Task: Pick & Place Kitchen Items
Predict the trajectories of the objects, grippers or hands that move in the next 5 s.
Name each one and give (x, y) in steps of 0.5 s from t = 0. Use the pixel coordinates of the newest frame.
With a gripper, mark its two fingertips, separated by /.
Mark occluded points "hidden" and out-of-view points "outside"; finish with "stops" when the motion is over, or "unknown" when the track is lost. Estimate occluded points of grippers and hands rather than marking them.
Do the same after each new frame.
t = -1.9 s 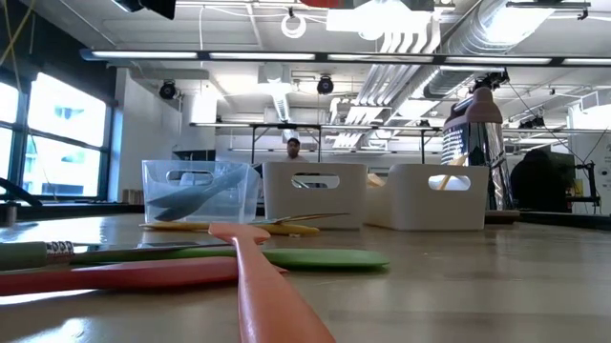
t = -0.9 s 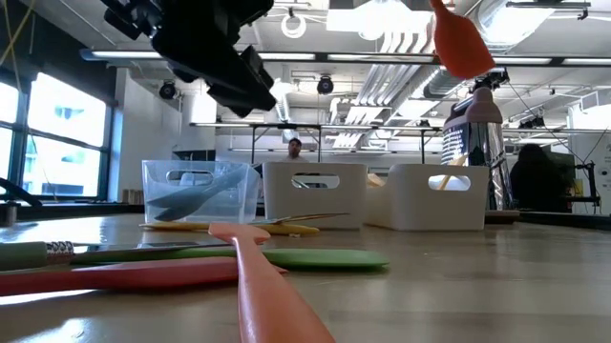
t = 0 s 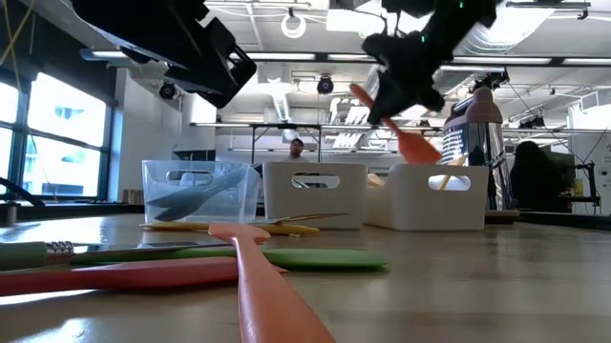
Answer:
orange silicone spoon: (402, 131) (416, 160) (412, 180) (409, 195) stops
robot's left gripper: (227, 84)/(198, 60) (242, 94)/(218, 75) (249, 98)/(228, 81) (256, 102)/(238, 88) (156, 162)/(132, 144) outside outside outside outside outside outside
robot's right gripper: (370, 119)/(370, 119) (383, 154)/(384, 154) (381, 153)/(384, 155) (357, 129)/(372, 142) outside/(353, 21) outside (304, 18)/(318, 61) (283, 80)/(298, 108) (270, 162)/(289, 180) (257, 177)/(276, 188) (260, 193)/(279, 199)

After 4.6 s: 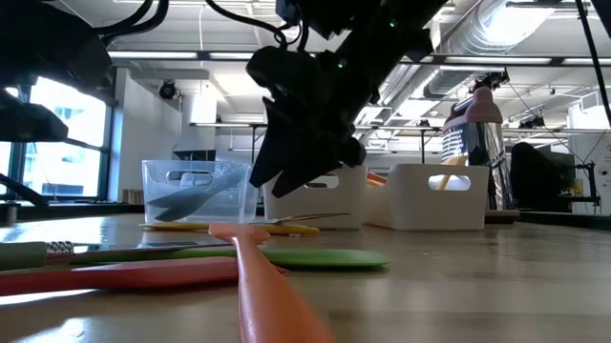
green-handled gold knife: (294, 219) (295, 219) (296, 219) (302, 221) (304, 220) (305, 215) (311, 177) (322, 100) (332, 23) (310, 26) (305, 53)
robot's right gripper: (256, 183)/(275, 193) (259, 200)/(278, 206) (267, 216)/(286, 218) (274, 245)/(292, 242) (284, 243)/(286, 242) (289, 224)/(291, 223) (291, 199)/(292, 199) (302, 127)/(302, 127) (317, 31)/(318, 31) (294, 20)/(295, 20) (294, 46)/(294, 47)

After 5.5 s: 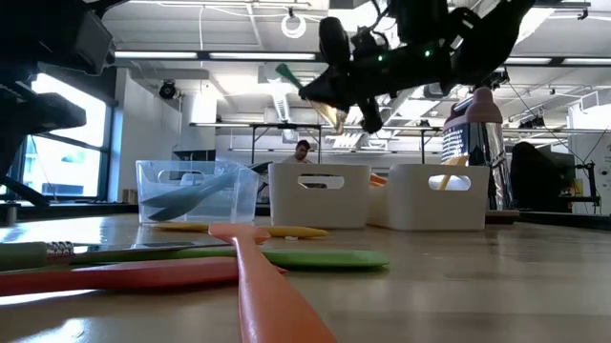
green-handled gold knife: (311, 97) (310, 134) (313, 157) (307, 171) (300, 186) (296, 194) stops
robot's left gripper: outside outside outside outside outside (87, 143)/(41, 145) (170, 98)/(143, 104) (176, 107)/(131, 110) (195, 107)/(145, 105) (217, 130)/(182, 139) (232, 157)/(196, 155)
robot's right gripper: (304, 93)/(304, 93) (301, 131)/(302, 131) (306, 151)/(307, 151) (304, 155)/(308, 159) (290, 128)/(301, 144) outside/(295, 16) outside outside outside outside outside

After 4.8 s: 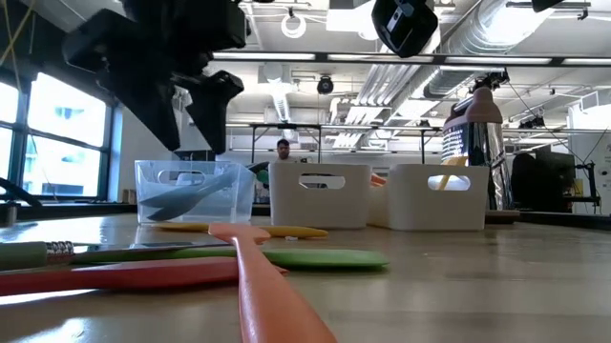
clear plastic bin with blue utensils: (195, 192) (195, 192) (196, 192) (196, 192) (197, 192) (203, 188) (209, 184) (209, 191) stops
robot's left gripper: (221, 153)/(176, 149) (222, 179)/(185, 176) (217, 228)/(172, 241) (205, 233)/(160, 243) (192, 236)/(149, 240) (192, 239)/(149, 241) (193, 238)/(151, 241) (195, 225)/(157, 228) (193, 220)/(156, 223) (190, 223)/(151, 223) (195, 230)/(155, 231)

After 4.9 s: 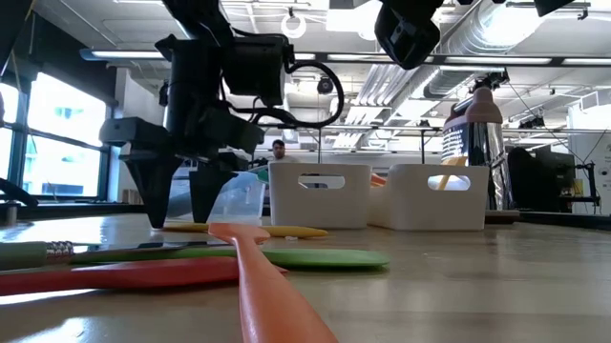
yellow silicone utensil: (238, 230) (240, 230) (242, 230) (236, 228) (216, 224) (197, 220) (148, 173) (191, 56) hidden hidden hidden
orange silicone spatula: (262, 280) (262, 280) (262, 280) (262, 280) (262, 280) (262, 280) (254, 273) (285, 281) (298, 284) stops
robot's left gripper: (195, 229)/(155, 230) (187, 243)/(145, 245) (184, 251)/(145, 253) (170, 258)/(153, 260) (167, 258)/(156, 260) (138, 234)/(126, 233) (94, 170)/(78, 168) (150, 62)/(136, 60) (219, 13)/(213, 16) outside outside

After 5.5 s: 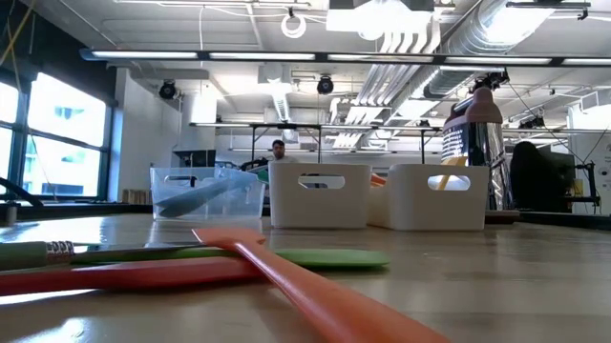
yellow silicone utensil: hidden hidden hidden hidden hidden hidden (403, 81) (404, 126) (405, 171) (406, 189) (406, 190)
robot's left gripper: outside outside outside outside (339, 59)/(335, 23) (231, 82)/(219, 65) (211, 59)/(188, 42) (212, 53)/(189, 42) (215, 52)/(193, 43) (215, 52)/(193, 43) (173, 53)/(135, 14)
robot's right gripper: outside outside outside outside outside (416, 12)/(416, 13) (387, 92)/(388, 92) (392, 143)/(392, 143) (392, 161)/(395, 164) (369, 130)/(380, 145) (354, 41)/(351, 67)

